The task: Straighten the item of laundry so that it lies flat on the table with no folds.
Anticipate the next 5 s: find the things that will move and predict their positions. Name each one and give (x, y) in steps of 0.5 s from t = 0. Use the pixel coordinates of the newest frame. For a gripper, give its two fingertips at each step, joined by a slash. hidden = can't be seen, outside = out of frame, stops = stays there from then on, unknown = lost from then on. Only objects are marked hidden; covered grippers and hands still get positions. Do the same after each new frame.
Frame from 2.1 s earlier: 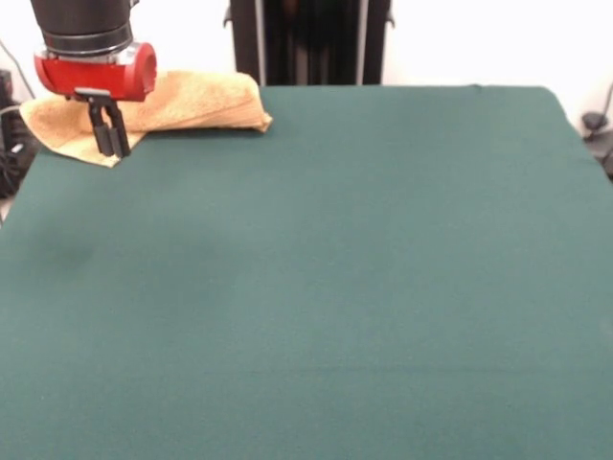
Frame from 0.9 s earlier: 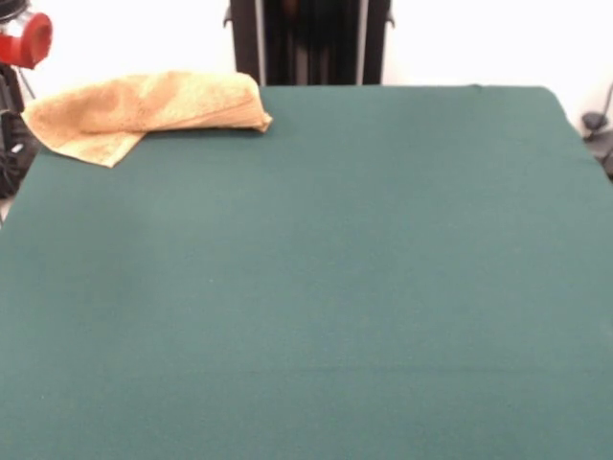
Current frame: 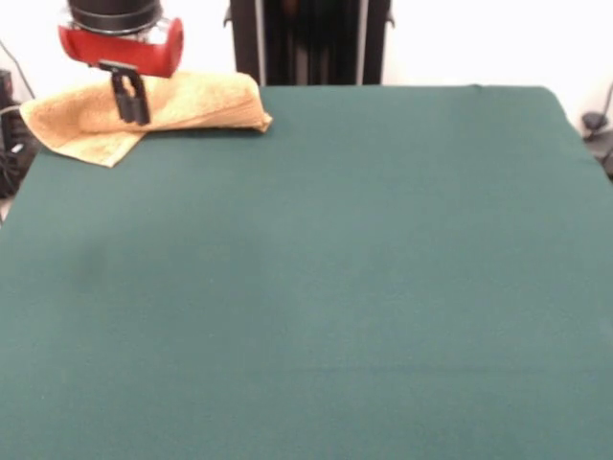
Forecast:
gripper: (138, 138)/(138, 138) (147, 139)/(147, 139) (104, 144)/(104, 144) (103, 150)/(103, 150) (118, 151)/(118, 151) (154, 166)/(121, 158) (156, 172)/(123, 164) (154, 146)/(122, 138) (172, 137)/(142, 128) (179, 148)/(152, 140) (178, 149)/(152, 141)

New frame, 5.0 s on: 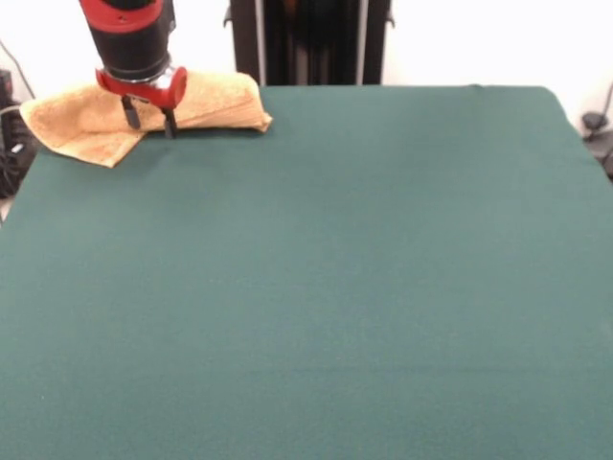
gripper: (178, 149)/(152, 141) (158, 148)/(133, 139) (148, 149)/(123, 141) (148, 149)/(123, 141) (144, 148)/(119, 139) (112, 137)/(86, 126) (115, 160)/(90, 150) (121, 171)/(97, 161) (120, 171)/(101, 163) (111, 167)/(111, 167) (111, 168)/(110, 168)

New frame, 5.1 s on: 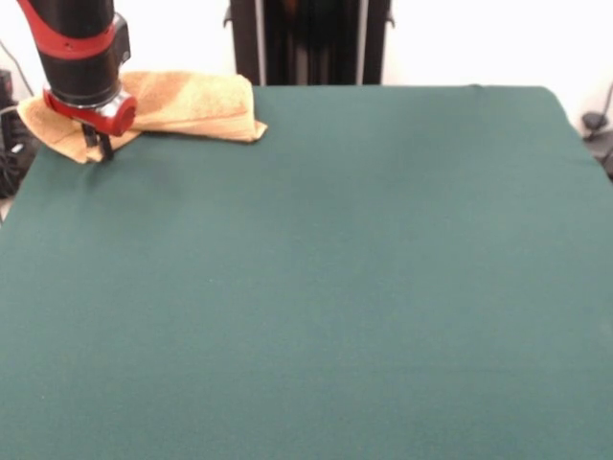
orange towel: (138, 111) (138, 112) (142, 116) (147, 122) (151, 126) (168, 144) (168, 159) (165, 168) (165, 173) (166, 185) (170, 207)
gripper: (111, 168)/(110, 168) (111, 168)/(110, 168) (112, 170)/(111, 170) (121, 188)/(121, 188) (133, 190)/(133, 190) (155, 191)/(154, 191) (165, 228)/(165, 228) (157, 283)/(157, 283) (158, 286)/(158, 286) (163, 301)/(163, 301) (182, 331)/(181, 331)

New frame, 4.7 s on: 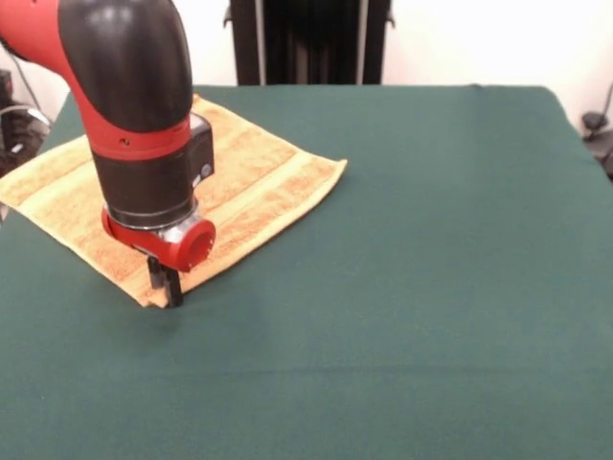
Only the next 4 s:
orange towel: (167, 192) (171, 218) (179, 238) (191, 250) (196, 254) stops
gripper: (169, 312)/(169, 312) (188, 343)/(188, 343) (220, 375)/(219, 375) (266, 384)/(266, 384) (301, 406)/(286, 376) (294, 406)/(283, 376) (284, 391)/(274, 362) (247, 333)/(239, 306) (166, 216)/(163, 194)

